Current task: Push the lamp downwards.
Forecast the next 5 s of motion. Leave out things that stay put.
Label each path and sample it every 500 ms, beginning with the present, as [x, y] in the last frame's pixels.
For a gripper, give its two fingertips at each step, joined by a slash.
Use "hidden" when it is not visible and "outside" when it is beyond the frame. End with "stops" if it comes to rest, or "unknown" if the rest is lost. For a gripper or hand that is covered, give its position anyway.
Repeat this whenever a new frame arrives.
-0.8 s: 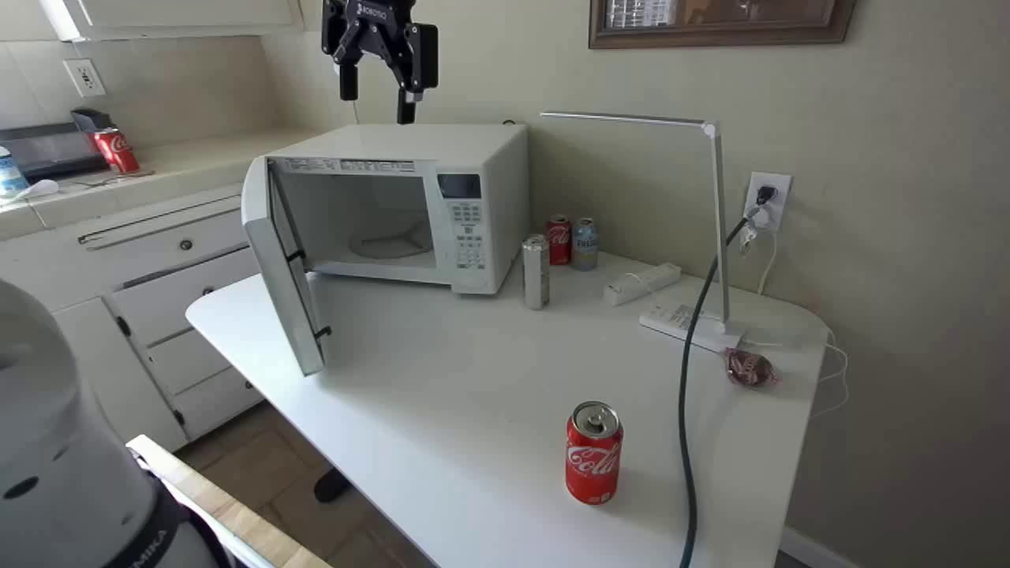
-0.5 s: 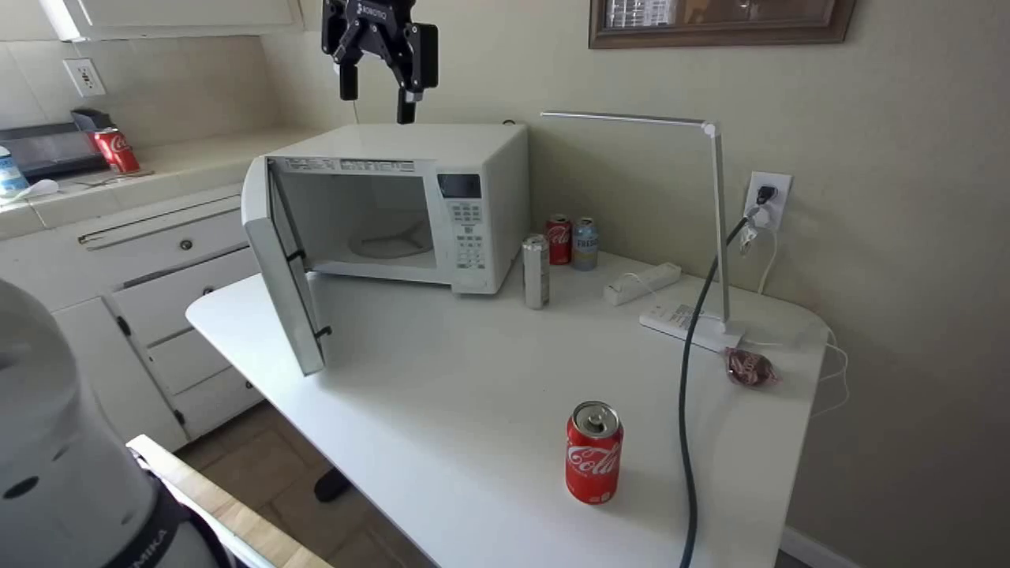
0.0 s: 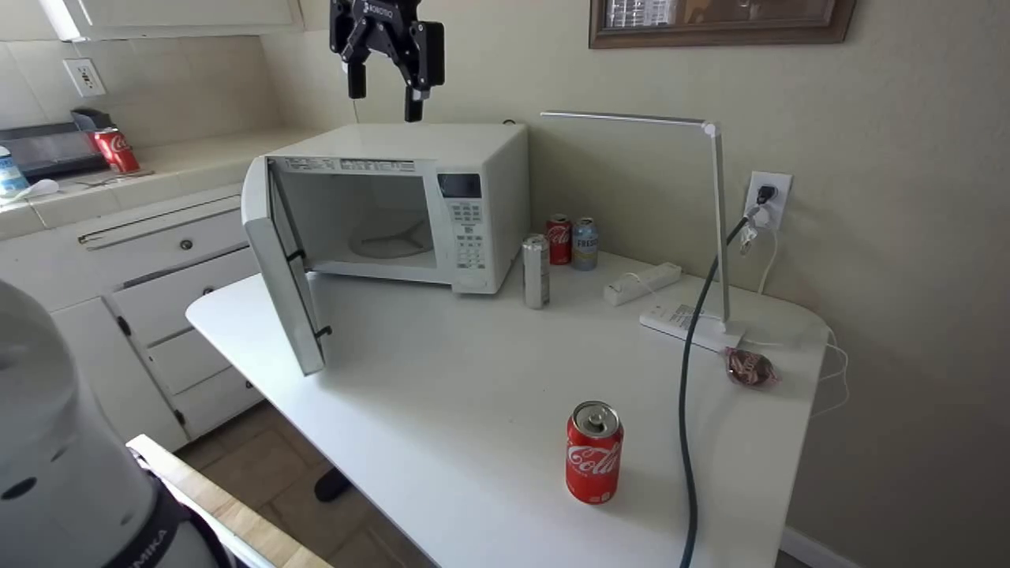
gripper: [414, 122]/[362, 101] [480, 81]/[432, 68] [532, 49]/[490, 52] [543, 55]/[530, 56] [545, 57]/[545, 57] [548, 62]/[548, 62] [554, 82]/[554, 82] [562, 96]/[562, 96] [567, 112]/[567, 112] [573, 133]/[573, 133] [590, 153]/[590, 153]

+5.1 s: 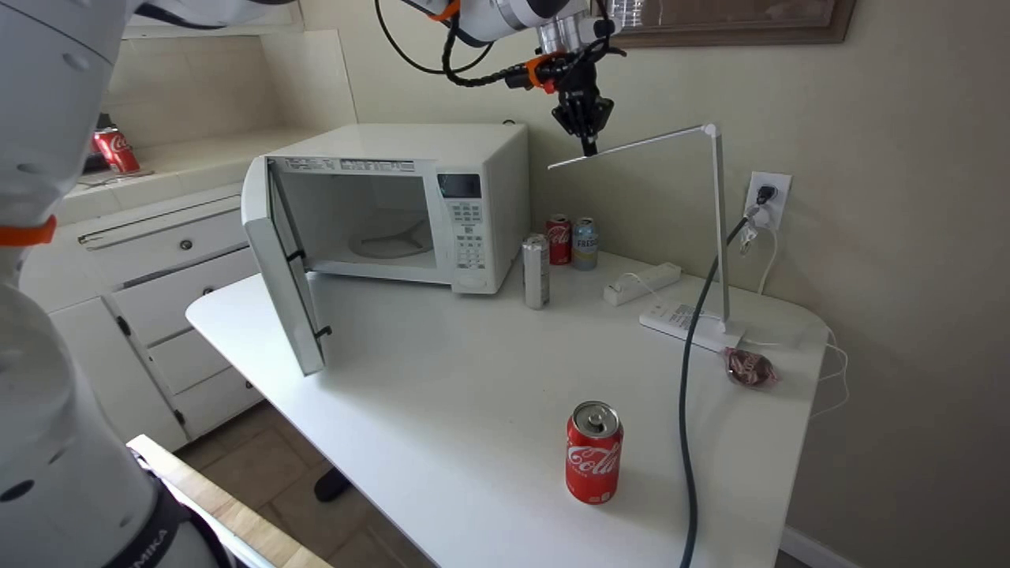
white folding desk lamp: [688, 251] [688, 252] [688, 252] [688, 252] [688, 252] [688, 252] [691, 256] [702, 262] stops
gripper: [593, 155]/[592, 155] [611, 165]/[611, 165] [632, 180]/[631, 180] [616, 179]/[616, 179] [600, 146]/[600, 146] [608, 149]/[608, 149] [618, 164]/[618, 164] [639, 187]/[639, 186] [647, 196]/[647, 196] [626, 170]/[626, 170] [592, 111]/[578, 113]

